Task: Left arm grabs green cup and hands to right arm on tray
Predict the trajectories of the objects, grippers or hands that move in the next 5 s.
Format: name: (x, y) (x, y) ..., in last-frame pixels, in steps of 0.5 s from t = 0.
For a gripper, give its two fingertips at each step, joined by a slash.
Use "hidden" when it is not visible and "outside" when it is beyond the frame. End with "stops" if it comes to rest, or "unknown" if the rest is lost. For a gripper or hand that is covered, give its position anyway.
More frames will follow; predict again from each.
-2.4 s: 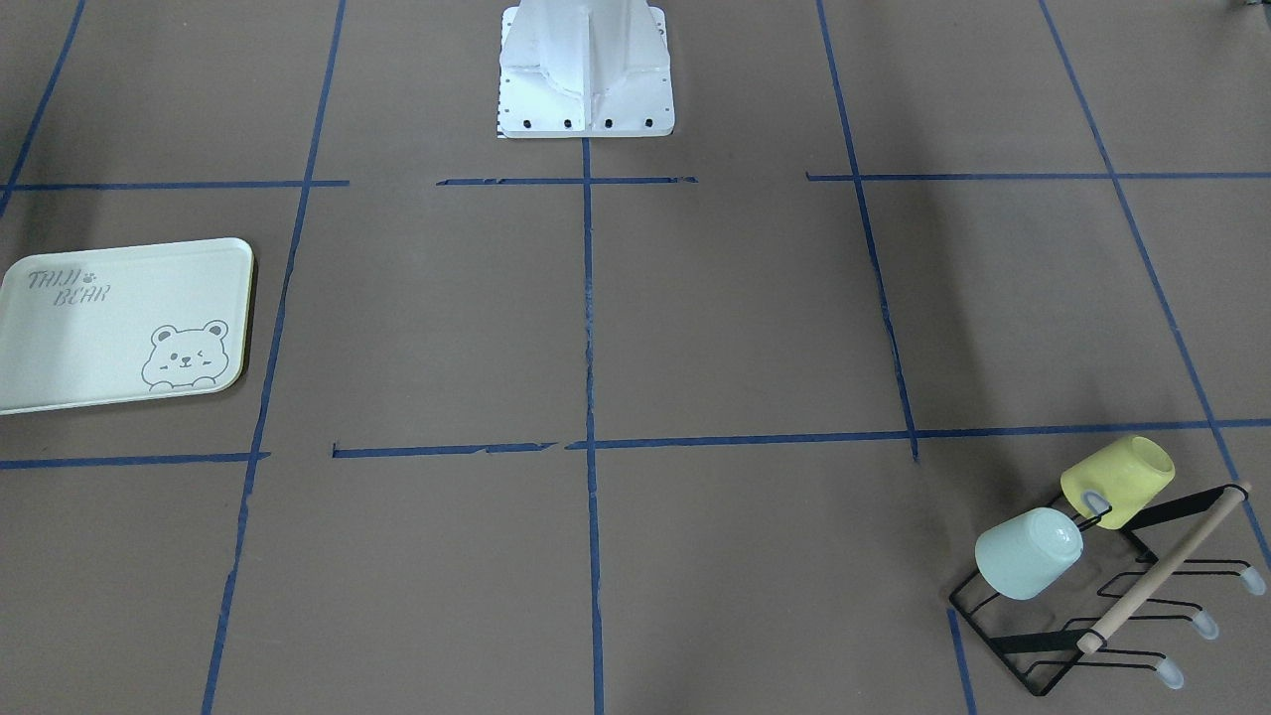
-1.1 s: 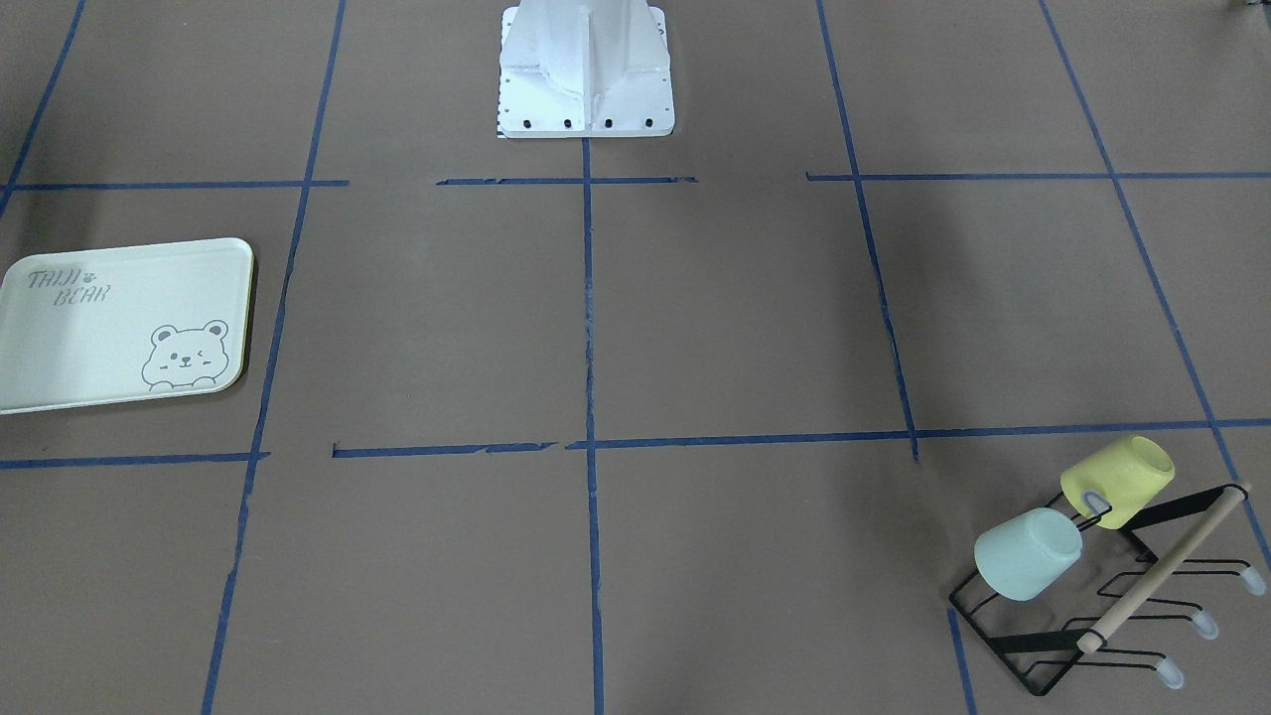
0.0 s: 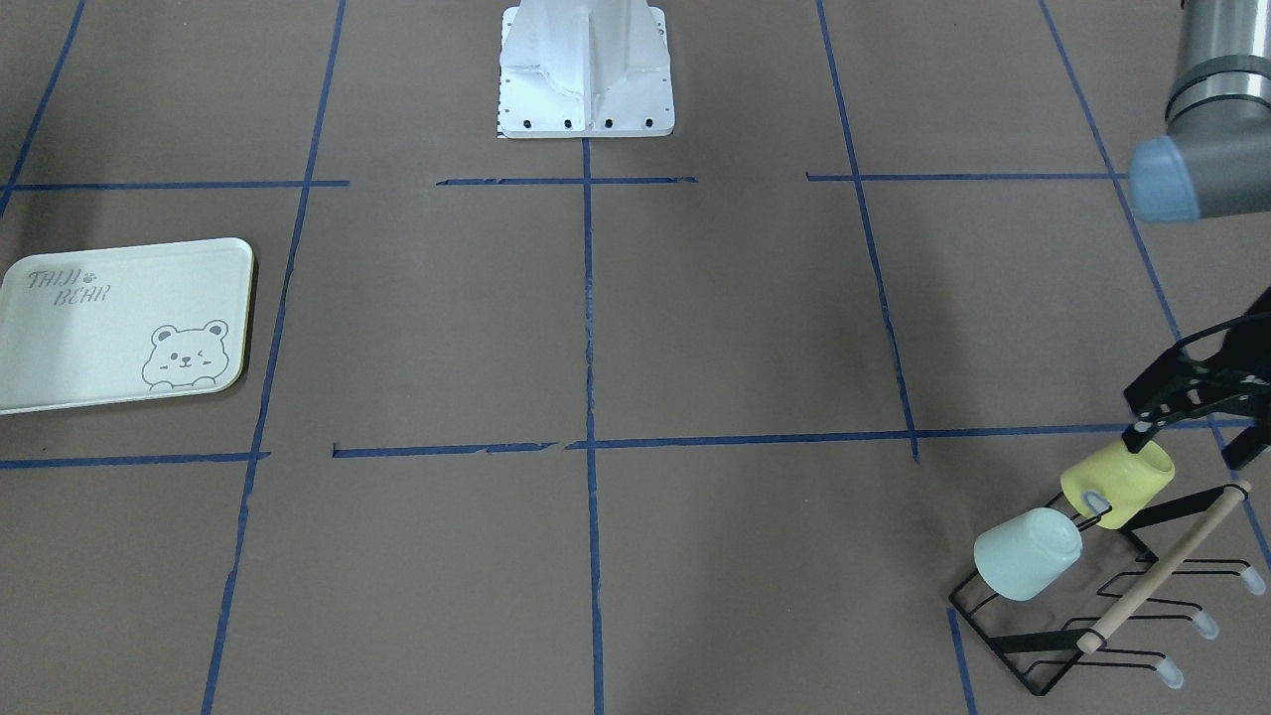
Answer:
pale green cup: (1027, 552) (1027, 552) (1027, 552) (1027, 552) (1027, 553) (1035, 564) (1010, 518) (985, 470) (960, 422) (850, 346) (731, 267)
robot's left gripper: (1234, 460)/(1140, 443) (1090, 506)/(1000, 498) (1081, 533)/(993, 526) (1088, 545)/(1000, 540) (1086, 551)/(1010, 547) (1089, 554)/(1025, 551) (1154, 490)/(1085, 486) (1115, 427)/(1052, 425) (990, 399)/(941, 397) (857, 348)/(818, 343) (741, 268)/(712, 257)
robot's right gripper: outside outside outside outside outside outside outside outside outside (97, 284)/(41, 309) (240, 250)/(207, 289)

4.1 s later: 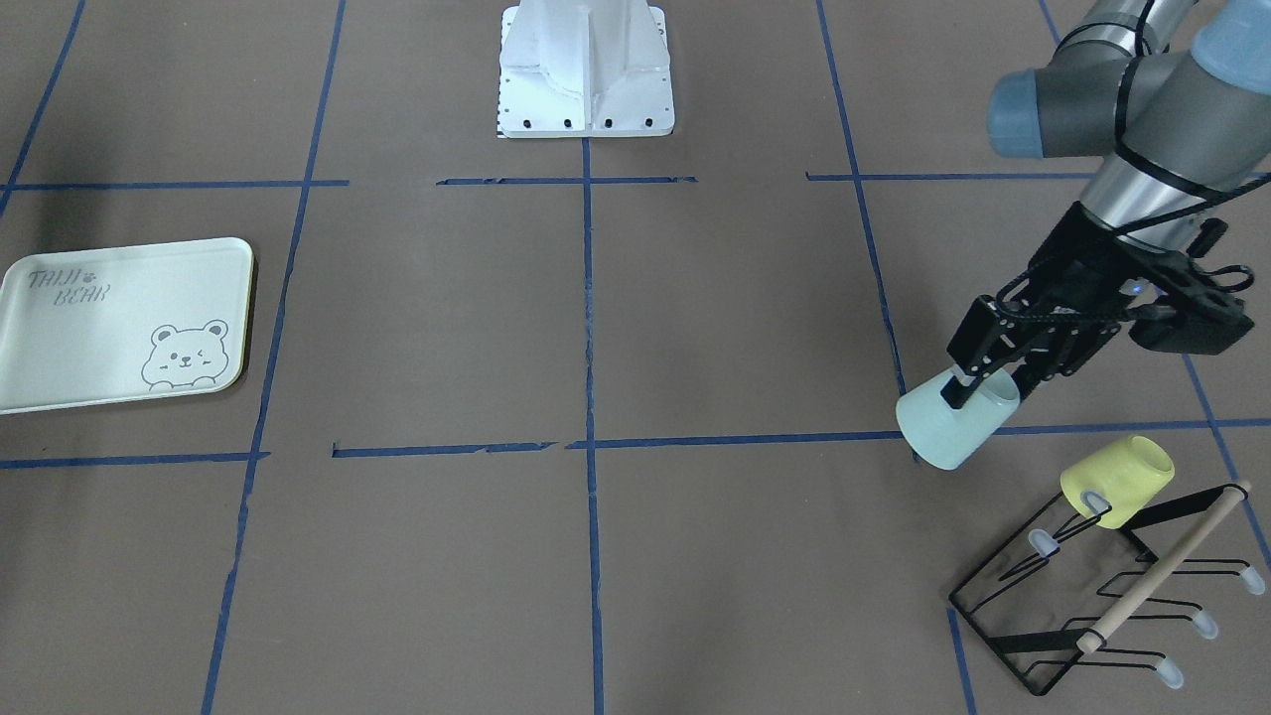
pale green cup: (957, 417) (838, 338) (719, 259) (652, 208) (626, 156) (601, 105) (592, 102) (585, 102) (583, 103) (578, 100) (572, 94)
robot's left gripper: (977, 396)/(929, 393) (842, 342)/(804, 336) (732, 260)/(703, 248) (668, 188)/(644, 166) (642, 143)/(626, 116) (617, 104)/(609, 72) (614, 112)/(606, 82) (613, 119)/(604, 91) (610, 120)/(600, 92) (604, 112)/(594, 84) (601, 109)/(592, 80)
robot's right gripper: outside (111, 283)/(57, 309) (250, 240)/(220, 282) (361, 160)/(352, 219) (483, 87)/(484, 156) (519, 51)/(524, 125) (521, 37)/(529, 113) (531, 30)/(538, 106) (554, 23)/(558, 99) (561, 36)/(562, 105) (570, 50)/(571, 92)

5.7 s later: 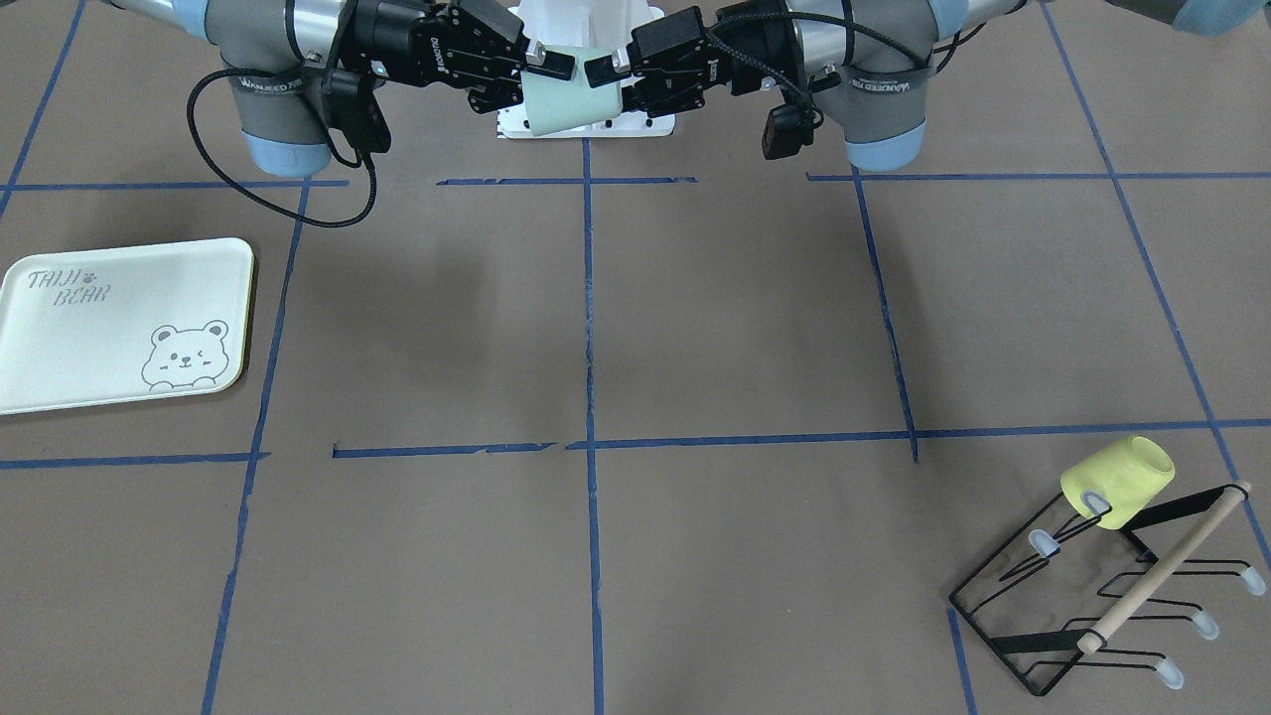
pale green cup: (570, 91) (566, 96) (522, 158) (452, 260) (340, 300) (206, 306) (85, 312) (50, 313) (16, 314) (34, 314) (59, 315)
robot's left gripper: (598, 105)/(589, 75) (615, 125)/(602, 82) (656, 215)/(641, 185) (750, 332)/(707, 325) (926, 366)/(856, 367) (1152, 309)/(1059, 303) outside/(1212, 232) outside outside stops
robot's right gripper: (574, 68)/(574, 83) (573, 74)/(573, 78) (567, 107)/(566, 110) (491, 242)/(489, 244) (382, 313)/(378, 314) (195, 306)/(191, 307) (83, 292)/(79, 293) (46, 281)/(42, 282) (39, 303)/(35, 304) (96, 315)/(92, 315) (124, 311)/(99, 314)

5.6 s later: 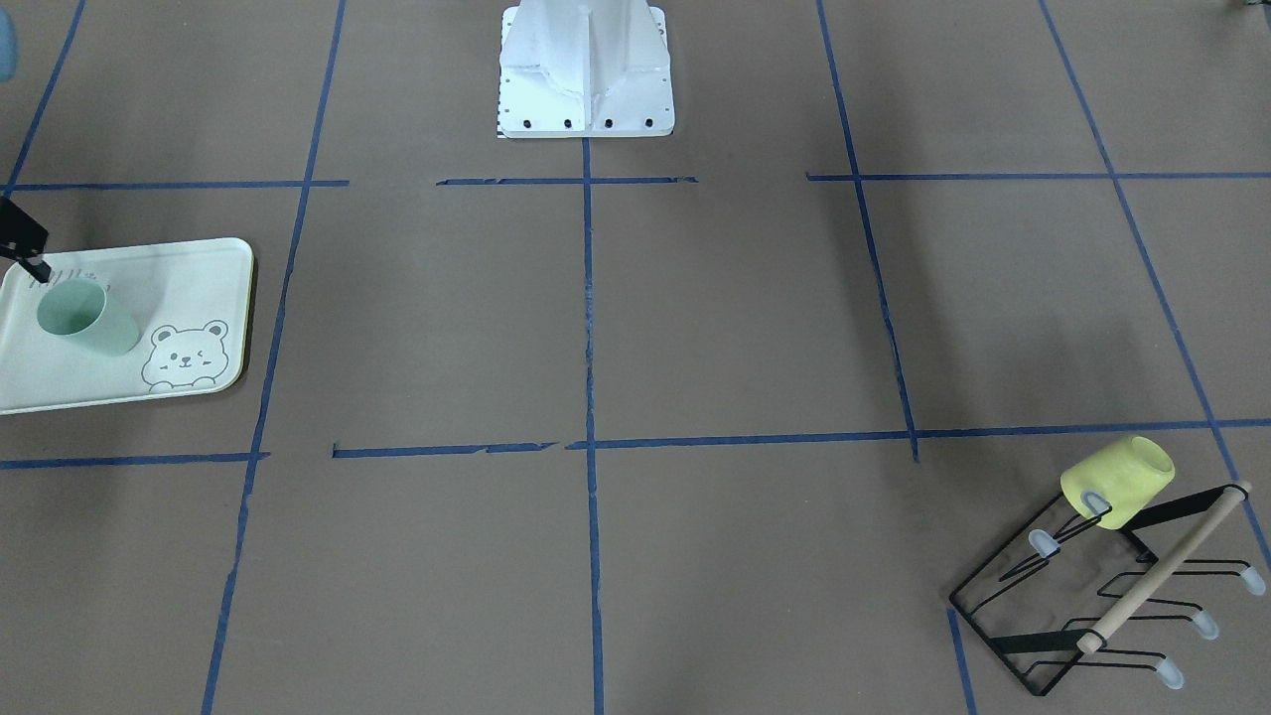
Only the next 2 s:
robot's right gripper: (51, 278)/outside outside outside stops

